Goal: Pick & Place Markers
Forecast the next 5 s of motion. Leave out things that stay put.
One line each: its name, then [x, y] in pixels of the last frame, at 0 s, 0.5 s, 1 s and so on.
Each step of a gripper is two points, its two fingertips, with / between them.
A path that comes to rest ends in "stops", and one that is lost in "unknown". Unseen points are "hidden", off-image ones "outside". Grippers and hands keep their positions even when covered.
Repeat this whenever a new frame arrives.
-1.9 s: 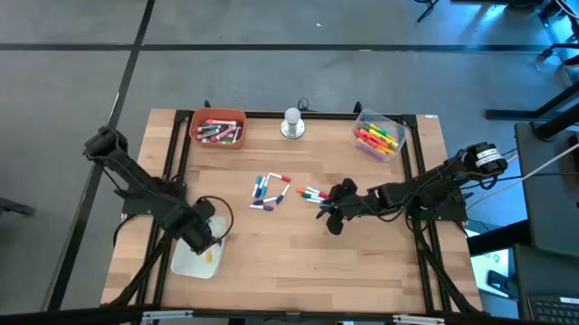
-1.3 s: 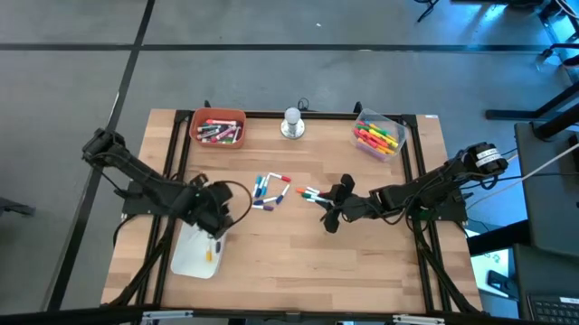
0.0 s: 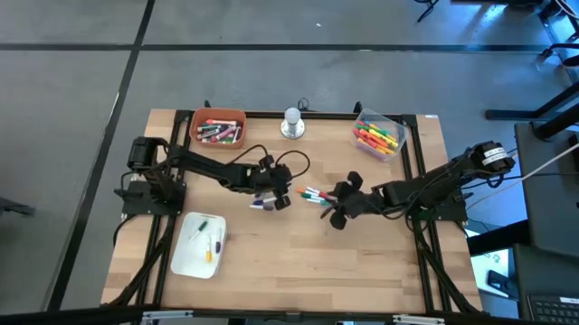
red-capped marker: [318, 192] [318, 192] [318, 192] [318, 192] [318, 192] [316, 190] [312, 188] [305, 187] [295, 188] [268, 198] [230, 214]
robot's left gripper: [288, 177]/[291, 184] [265, 160]/[268, 166] [241, 161]/[243, 166] [228, 163]/[230, 167] stops
robot's right gripper: [325, 199]/[327, 195] [324, 191]/[326, 186] [321, 195]/[323, 189] [321, 192]/[322, 190] [318, 191]/[319, 189] [317, 189]/[318, 187] [316, 189]/[317, 187] [306, 189]/[307, 187] [294, 192]/[295, 190] [282, 196]/[282, 194] [236, 217]/[236, 215]

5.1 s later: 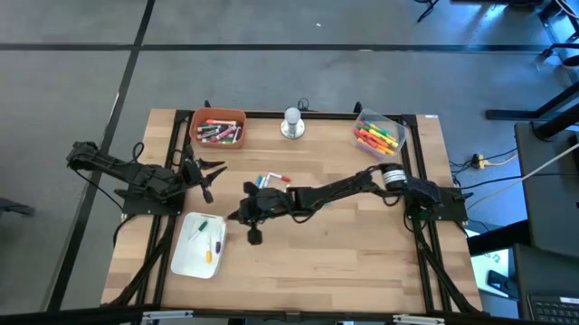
red-capped marker: [223, 218] [196, 236] stops
light-blue-capped marker: [318, 201] hidden hidden hidden hidden hidden hidden hidden [316, 204] [307, 208] [283, 199]
robot's left gripper: [226, 163]/[227, 167] [226, 163]/[227, 166] [226, 163]/[227, 166] [226, 163]/[227, 166] [226, 163]/[227, 166] [226, 163]/[227, 166] [226, 163]/[227, 166] [213, 146]/[216, 149] [222, 155]/[224, 159] [226, 160]/[228, 164] [251, 176]/[252, 183]
robot's right gripper: [230, 217]/[230, 216] [219, 223]/[219, 223] [240, 202]/[240, 202] [288, 195]/[288, 195] [294, 199]/[295, 197] [300, 206]/[301, 203] [314, 203]/[317, 196] [323, 205]/[324, 198] [324, 209]/[325, 206] [316, 215]/[316, 212] [282, 202]/[282, 200]

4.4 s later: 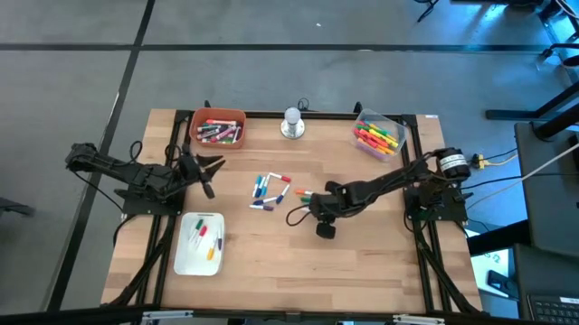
light-blue-capped marker: [312, 209] [286, 201] [270, 190] [264, 192] [244, 192] hidden hidden [206, 238] stops
robot's left gripper: [223, 157]/[225, 160] [246, 177]/[247, 182] [263, 180]/[263, 191] [271, 186]/[270, 191] [238, 199]/[239, 200] [208, 229]/[208, 231] [210, 219]/[213, 228] [255, 183]/[261, 191] [256, 180]/[263, 186] [255, 179]/[260, 184] [247, 182]/[248, 183]
robot's right gripper: [320, 214]/[320, 211] [288, 208]/[289, 205] [272, 192]/[273, 190] [273, 197]/[273, 195] [290, 191]/[292, 185] [293, 190]/[295, 184] [290, 192]/[293, 185] [312, 175]/[316, 168] [327, 173]/[332, 167] [327, 177]/[331, 171] [326, 180]/[331, 174]

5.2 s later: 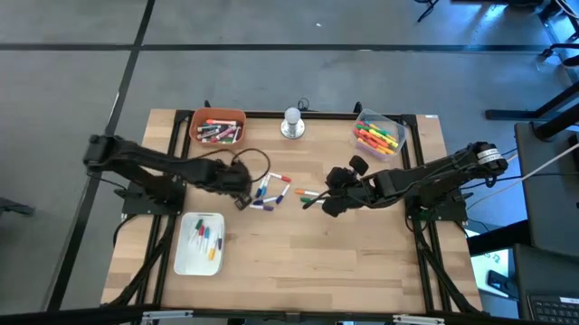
sky-blue-capped marker: [266, 184] [266, 184] [266, 184] [266, 184] [269, 186] [280, 192] stops
robot's left gripper: [240, 183]/[242, 185] [213, 230]/[214, 233] [218, 215]/[221, 221] [252, 186]/[255, 190] [257, 190]/[260, 194] [258, 191]/[260, 194] [244, 189]/[245, 191] [197, 228]/[197, 230] [189, 229]/[190, 234] [207, 220]/[209, 226] [260, 208]/[260, 213]
robot's right gripper: [326, 181]/[331, 175] [327, 183]/[331, 177] [327, 192]/[331, 186] [330, 194]/[334, 187] [333, 192]/[337, 186] [334, 192]/[337, 186] [334, 192]/[338, 186] [333, 191]/[337, 185] [333, 191]/[337, 185] [320, 192]/[324, 185] [321, 212]/[322, 208]

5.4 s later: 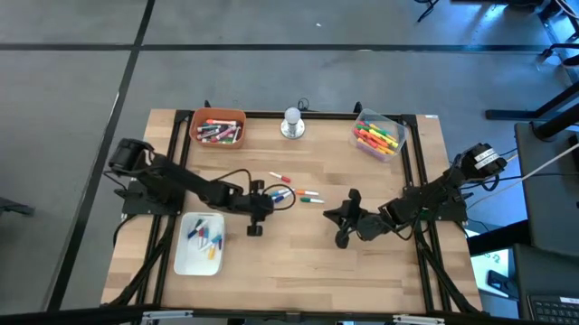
navy-capped marker: hidden hidden hidden [252, 192] hidden hidden hidden hidden hidden hidden [215, 231]
robot's left gripper: [273, 209]/[272, 213] [266, 208]/[266, 212] [253, 194]/[253, 196] [214, 209]/[216, 212] [205, 218]/[210, 223] [237, 184]/[244, 189] [246, 182]/[253, 186] [248, 190]/[251, 192] [238, 185]/[240, 188] [214, 212]/[215, 213] [211, 221]/[213, 224]

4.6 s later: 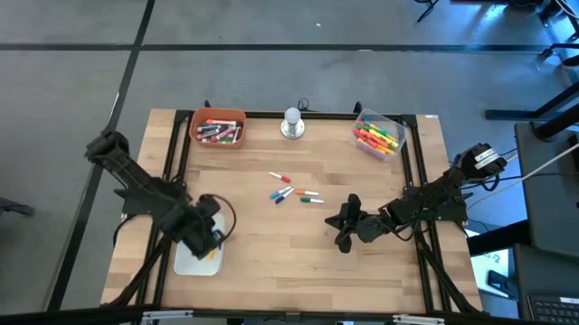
red-capped marker: [280, 177] [280, 177] [280, 177] hidden [280, 177] [267, 181] [253, 185] [207, 225] hidden hidden [203, 265]
robot's left gripper: [211, 218]/[212, 219] [212, 219]/[215, 223] [236, 197]/[240, 203] [278, 179]/[278, 186] [281, 172]/[281, 180] [280, 178]/[280, 180] [254, 184]/[254, 186] [207, 224]/[209, 226] [197, 229]/[200, 234] [227, 189]/[232, 197] [271, 182]/[274, 190]

